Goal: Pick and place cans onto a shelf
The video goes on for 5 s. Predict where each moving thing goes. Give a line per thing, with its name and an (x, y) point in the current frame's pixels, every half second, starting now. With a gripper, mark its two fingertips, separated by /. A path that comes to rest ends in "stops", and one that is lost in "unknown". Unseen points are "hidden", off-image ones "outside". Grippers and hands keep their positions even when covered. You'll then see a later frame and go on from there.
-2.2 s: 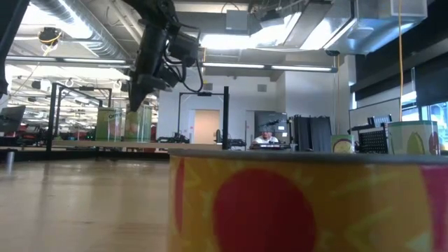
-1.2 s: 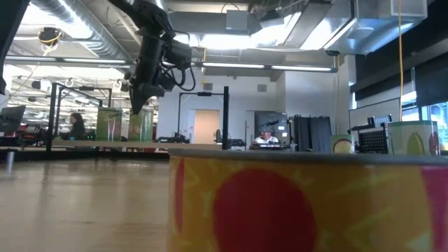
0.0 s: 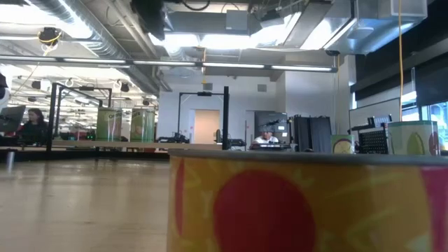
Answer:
robot's left gripper: (163, 39)/(163, 39) (88, 2)/(88, 2) outside outside outside outside outside outside outside outside outside

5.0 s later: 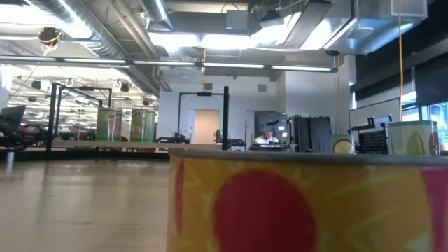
red pineapple can: hidden hidden hidden (78, 39) (95, 76) (88, 106) (91, 119) stops
robot's left gripper: outside outside outside (77, 10)/(77, 10) (89, 59)/(89, 59) (88, 84)/(88, 84) (89, 97)/(89, 97) (86, 97)/(87, 98) (86, 96)/(88, 97) (95, 96)/(95, 96) (89, 90)/(89, 90)

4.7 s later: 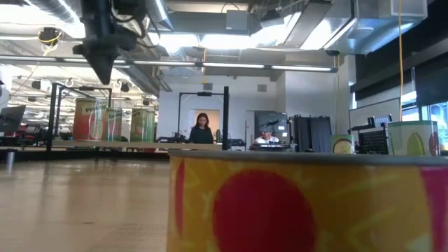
robot's left gripper: (108, 85)/(108, 85) (87, 95)/(87, 95) (81, 106)/(81, 106) (80, 106)/(80, 106) (121, 51)/(121, 51) (122, 8)/(122, 8) outside stops

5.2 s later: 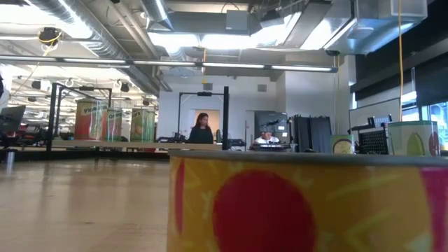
green and yellow can: hidden hidden hidden hidden hidden hidden hidden (378, 102) (353, 128) (354, 145) (358, 146)
robot's left gripper: (117, 0)/(117, 0) (117, 0)/(117, 0) (117, 0)/(117, 0) (117, 0)/(117, 0) (117, 0)/(117, 0) (117, 0)/(117, 0) (117, 0)/(117, 0) (117, 0)/(117, 0) (117, 0)/(117, 0) (117, 0)/(117, 0) (117, 24)/(115, 20)
robot's right gripper: outside outside outside outside outside outside outside (372, 52)/(372, 52) (327, 91)/(327, 91) (323, 90)/(322, 92) (323, 90)/(321, 92)

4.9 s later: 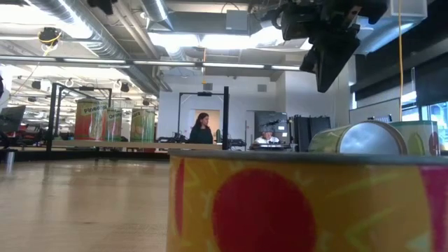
green and yellow can: (358, 146) (359, 146) (367, 146) (381, 147) (366, 146) (369, 146) (370, 146) (371, 146) (371, 146) (368, 146) (365, 146)
robot's left gripper: (110, 12)/(108, 8) (165, 19)/(162, 14) (212, 11)/(211, 5) (283, 56)/(285, 52) (351, 97)/(356, 93) (350, 130)/(355, 128) (346, 133)/(351, 132) (358, 117)/(363, 115) (363, 132)/(369, 131) (352, 139)/(358, 139) (358, 134)/(365, 133)
robot's right gripper: (323, 90)/(321, 92) (321, 93)/(320, 95) (326, 91)/(325, 93) (341, 105)/(340, 107) (367, 147)/(366, 149) (337, 145)/(335, 147) (343, 152)/(341, 154) (340, 151)/(338, 153) (336, 149)/(335, 151) stops

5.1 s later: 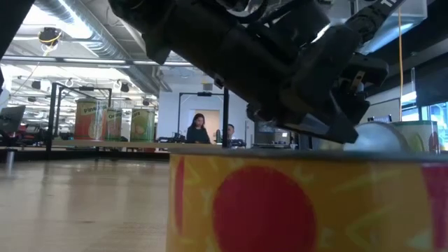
robot's left gripper: (350, 131)/(356, 131) (338, 125)/(345, 125) (345, 111)/(353, 111) (336, 116)/(343, 117) (348, 114)/(356, 115) (358, 114)/(365, 115) (363, 110)/(371, 111) (370, 108)/(379, 108) (372, 126)/(381, 127) (377, 101)/(387, 102) (370, 105)/(378, 107)
robot's right gripper: (339, 147)/(337, 149) (342, 168)/(340, 170) (338, 172)/(337, 174) (331, 170)/(331, 173) (331, 170)/(330, 172) (330, 170)/(329, 172) stops

